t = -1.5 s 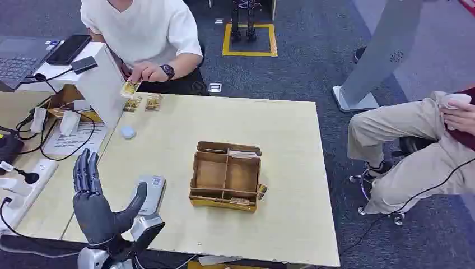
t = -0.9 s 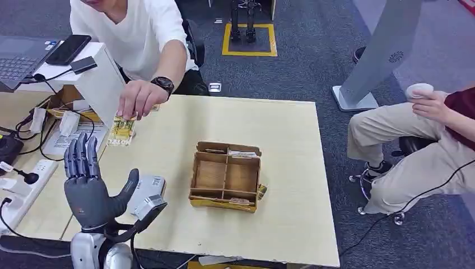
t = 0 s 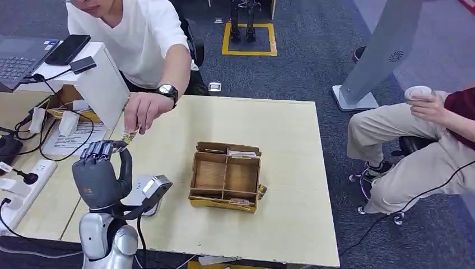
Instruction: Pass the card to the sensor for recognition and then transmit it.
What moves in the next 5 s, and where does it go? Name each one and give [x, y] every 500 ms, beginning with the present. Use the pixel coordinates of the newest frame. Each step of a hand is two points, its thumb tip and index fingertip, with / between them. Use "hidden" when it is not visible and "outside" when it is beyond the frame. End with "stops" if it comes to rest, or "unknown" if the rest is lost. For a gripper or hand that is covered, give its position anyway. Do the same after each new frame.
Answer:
yellow printed card: [127, 140] [126, 146] [125, 152] [125, 158] [133, 169] [141, 180] [146, 185] [140, 166] [133, 142] [134, 125] [141, 116]
white handheld controller: [419, 96] [414, 112] [409, 128] [404, 143] [403, 145] [402, 147] [403, 141] [413, 102] [414, 79] [424, 80] [444, 89]
robot hand: [124, 149]/[122, 143] [124, 153]/[122, 148] [123, 157]/[121, 152] [123, 161]/[121, 156] [132, 173]/[130, 168] [141, 185]/[139, 180] [146, 191]/[144, 186] [136, 171]/[133, 166] [127, 147]/[124, 143] [125, 138]/[110, 132] [127, 141]/[92, 129]
human hand with wristwatch (person in white) on the right: [134, 127]/[129, 132] [146, 129]/[143, 135] [159, 131]/[156, 137] [171, 132]/[170, 140] [171, 132]/[170, 140] [171, 132]/[170, 140] [167, 131]/[169, 140] [151, 126]/[165, 137] [138, 124]/[146, 135] [137, 118]/[136, 128] [143, 108]/[140, 116]
operator's hand (person in maroon): [413, 96]/[406, 103] [409, 111]/[403, 118] [405, 127]/[400, 133] [401, 142]/[396, 149] [401, 142]/[396, 149] [401, 142]/[395, 150] [404, 134]/[396, 143] [418, 95]/[404, 103] [420, 71]/[402, 79] [430, 71]/[413, 79] [448, 81]/[437, 89]

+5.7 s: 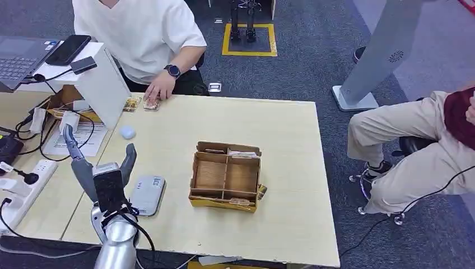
white handheld controller: [474, 103] hidden hidden [473, 100] [470, 97] [467, 95] [466, 98] [467, 107] [470, 107] [471, 97] [457, 91]
robot hand: [131, 144]/[68, 126] [132, 152]/[67, 133] [148, 173]/[85, 148] [151, 178]/[88, 152] [148, 183]/[85, 157] [145, 188]/[82, 162] [143, 189]/[81, 165] [143, 188]/[80, 165] [147, 188]/[84, 163] [180, 204]/[131, 163] [225, 231]/[206, 171]
human hand with wristwatch (person in white) on the right: [150, 94]/[145, 100] [145, 99]/[142, 106] [144, 99]/[142, 105] [144, 99]/[142, 105] [144, 99]/[142, 105] [146, 98]/[141, 105] [154, 111]/[167, 119] [166, 125]/[183, 133] [173, 128]/[187, 138] [172, 130]/[186, 144] [167, 129]/[180, 149]
human hand (person in white) on the left: outside [13, 35]/[3, 36] [25, 36]/[16, 42] [21, 36]/[12, 38] [22, 36]/[13, 39] [22, 36]/[13, 39] [22, 36]/[13, 39] [24, 36]/[17, 40] [24, 36]/[17, 40] [23, 36]/[14, 40] [22, 35]/[12, 38]
operator's hand (person in maroon): [474, 95]/[470, 103] [474, 103]/[471, 116] [474, 98]/[471, 109] [474, 95]/[469, 105] [471, 94]/[463, 100] [470, 92]/[458, 97] [469, 95]/[458, 101] [470, 106]/[459, 112] [471, 105]/[462, 112] [471, 91]/[463, 97] [457, 86]/[446, 89]

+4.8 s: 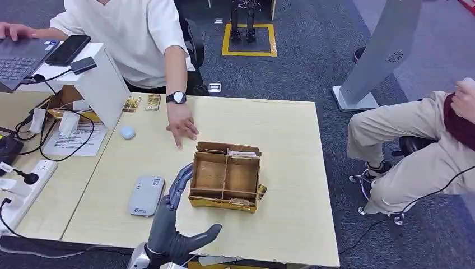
cardboard box with dividers: [226, 177] [226, 177] [226, 177] [226, 177] [226, 177] [226, 177] [226, 177] [226, 177] [226, 177] [225, 179] [223, 192]
white handheld controller: [468, 88] [445, 95] [432, 99] [424, 103] [419, 106] [414, 109] [410, 109] stops
robot hand: [220, 226]/[193, 164] [228, 233]/[218, 177] [225, 227]/[224, 180] [215, 215]/[216, 174] [210, 210]/[210, 172] [208, 210]/[209, 171] [205, 207]/[203, 168] [202, 203]/[198, 166] [207, 209]/[209, 179] [207, 207]/[210, 187] [202, 204]/[205, 193]
human hand (person in white) on the left: [23, 36]/[15, 40] [21, 35]/[11, 37] [23, 36]/[15, 40] [25, 36]/[19, 43] [24, 36]/[17, 42] [23, 35]/[16, 39] [24, 35]/[16, 37] [24, 34]/[16, 35] [65, 33]/[56, 33] outside outside
operator's hand (person in maroon): [468, 82]/[456, 85] [445, 90]/[433, 94] [430, 95]/[420, 100] [421, 99]/[414, 105] [415, 103]/[409, 109] [411, 105]/[403, 110] [407, 105]/[400, 110] stops

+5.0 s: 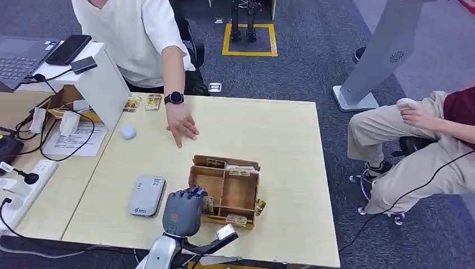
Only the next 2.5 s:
gold printed card: [204, 205] [201, 204] [194, 195] [170, 167] [165, 125] [177, 108]
white handheld controller: [408, 107] [409, 104] [416, 88] [407, 65] [398, 58] [423, 61]
robot hand: [202, 204]/[205, 193] [199, 201]/[202, 192] [188, 187]/[189, 180] [163, 162]/[160, 155] [154, 120]/[150, 112] [158, 108]/[128, 91]
human hand with wristwatch (person in white) on the right: [167, 129]/[180, 147] [166, 129]/[180, 147] [168, 129]/[181, 146] [171, 134]/[176, 151] [170, 126]/[165, 136] [186, 103]/[179, 114]
operator's hand (person in maroon): [407, 104]/[400, 110] [407, 102]/[400, 108] [422, 83]/[407, 88] [418, 57]/[396, 65] [407, 49]/[387, 61] [435, 51]/[410, 61]

